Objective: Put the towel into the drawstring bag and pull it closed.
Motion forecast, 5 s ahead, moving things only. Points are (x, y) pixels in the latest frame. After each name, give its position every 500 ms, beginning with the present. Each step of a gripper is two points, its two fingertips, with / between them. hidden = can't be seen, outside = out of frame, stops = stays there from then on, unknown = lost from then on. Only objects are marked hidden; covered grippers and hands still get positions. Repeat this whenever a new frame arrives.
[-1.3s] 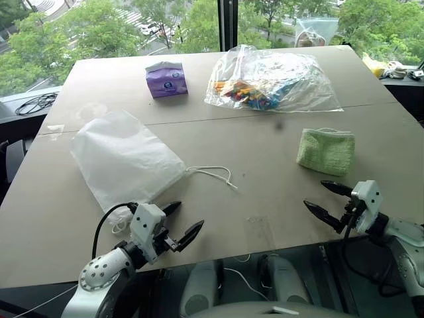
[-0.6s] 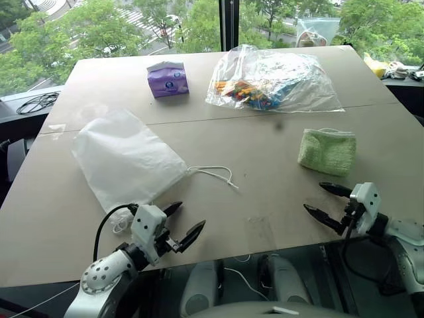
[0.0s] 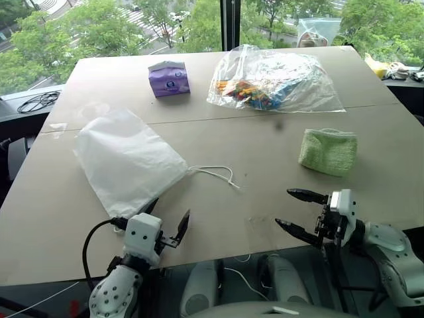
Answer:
white drawstring bag: (129, 161) (125, 159) (122, 158) (119, 156) (132, 140) (146, 125) (166, 118) (175, 120) (175, 123) (176, 125) (184, 121)
green towel: (326, 152) (326, 152) (326, 152) (326, 152) (326, 152) (326, 152) (323, 148) (321, 143) (320, 142) (302, 149) (253, 142)
left gripper: (159, 197)/(189, 209) (134, 193)/(168, 205) (108, 189)/(147, 201) (88, 183)/(131, 196) (110, 158)/(135, 165) (132, 132)/(140, 134) (153, 123)/(157, 124) (163, 129)/(166, 129) (164, 135)/(168, 136) (176, 132)/(180, 134) (194, 126)/(196, 128)
right gripper: (275, 219)/(287, 191) (270, 218)/(282, 187) (265, 216)/(276, 184) (262, 215)/(272, 181) (274, 192)/(291, 164) (287, 169)/(310, 148) (300, 163)/(324, 144) (309, 153)/(325, 140) (315, 147)/(320, 142) (298, 155)/(300, 152) (251, 149)/(253, 146)

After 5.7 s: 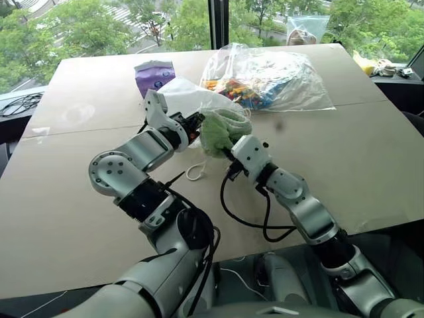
white drawstring bag: (199, 111) (197, 96) (182, 101) (182, 156) (172, 187) (174, 192) (178, 191) (202, 174) (217, 151) stops
green towel: (225, 133) (221, 146) (242, 105) (237, 129) (227, 153) (213, 172) (215, 182) (232, 168) (238, 148) (235, 150) (231, 152)
left gripper: (202, 115)/(204, 117) (214, 125)/(216, 128) (219, 133)/(220, 134) (224, 133)/(224, 134) (231, 144)/(231, 146) (233, 144)/(233, 146) (242, 145)/(242, 147) (248, 147)/(248, 149) (238, 131)/(238, 133) (235, 134)/(235, 136) (234, 133)/(234, 135)
right gripper: (223, 148)/(227, 144) (219, 147)/(223, 144) (237, 114)/(240, 110) (231, 140)/(233, 137) (223, 163)/(224, 158) (216, 170)/(217, 166) (227, 178)/(228, 172) (238, 175)/(244, 140) (250, 153)/(263, 129) (278, 157)/(293, 135) (272, 133)/(279, 123)

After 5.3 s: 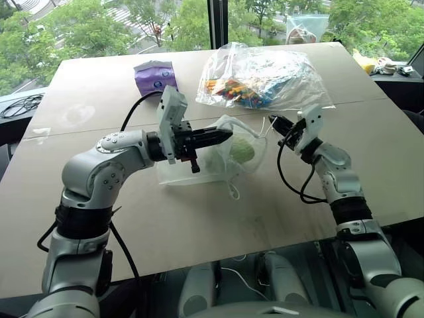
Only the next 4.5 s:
white drawstring bag: (213, 152) (213, 144) (226, 133) (246, 130) (249, 130) (248, 130) (247, 117) (238, 101) (233, 106) (234, 113)
green towel: (229, 152) (230, 143) (243, 133) (260, 132) (263, 132) (262, 132) (255, 120) (238, 109) (233, 114) (235, 119)
left gripper: (233, 132)/(233, 134) (233, 123)/(233, 125) (237, 101)/(247, 119) (235, 128)/(244, 151) (243, 161)/(259, 178) (251, 163)/(259, 170) (205, 122)/(208, 124) (121, 74)/(124, 75) (85, 81)/(88, 81) (83, 97)/(87, 98)
right gripper: (269, 118)/(271, 116) (284, 105)/(287, 102) (295, 96)/(297, 93) (301, 92)/(305, 89) (303, 92)/(307, 90) (303, 94)/(307, 92) (326, 78)/(329, 76) (362, 65)/(365, 63) (384, 85)/(387, 83) (390, 98)/(393, 96)

